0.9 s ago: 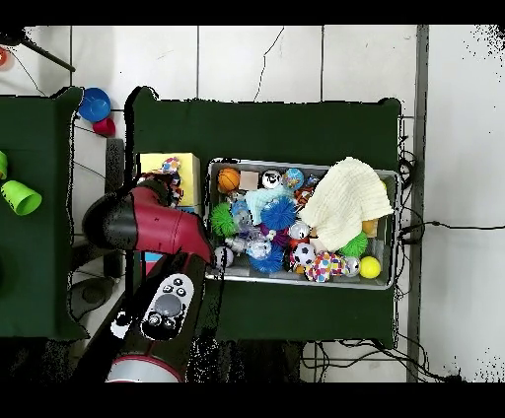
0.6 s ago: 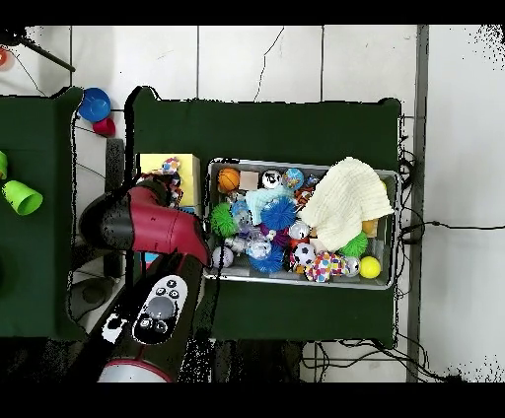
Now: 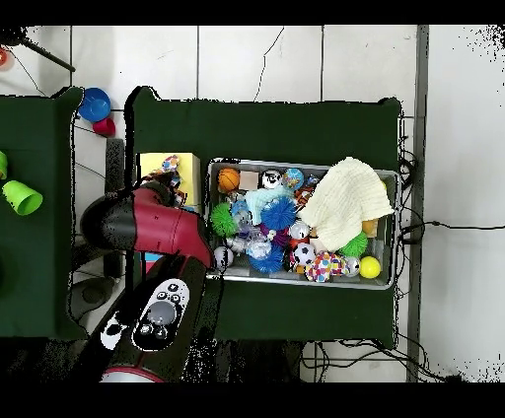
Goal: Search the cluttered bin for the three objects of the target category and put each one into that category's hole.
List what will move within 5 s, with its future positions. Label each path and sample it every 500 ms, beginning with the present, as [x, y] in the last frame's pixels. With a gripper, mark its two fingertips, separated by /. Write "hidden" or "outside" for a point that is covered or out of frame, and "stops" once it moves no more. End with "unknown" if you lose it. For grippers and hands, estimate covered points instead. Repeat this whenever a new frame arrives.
gripper: [174, 181]/[174, 181] [174, 181]/[174, 181] [159, 176]/[174, 182] [168, 183]/[183, 189] [176, 190]/[176, 190] [174, 196]/[174, 196] [173, 198]/[173, 198] [172, 198]/[172, 198] [166, 208]/[166, 208] [163, 205]/[163, 205] [171, 183]/[171, 183]

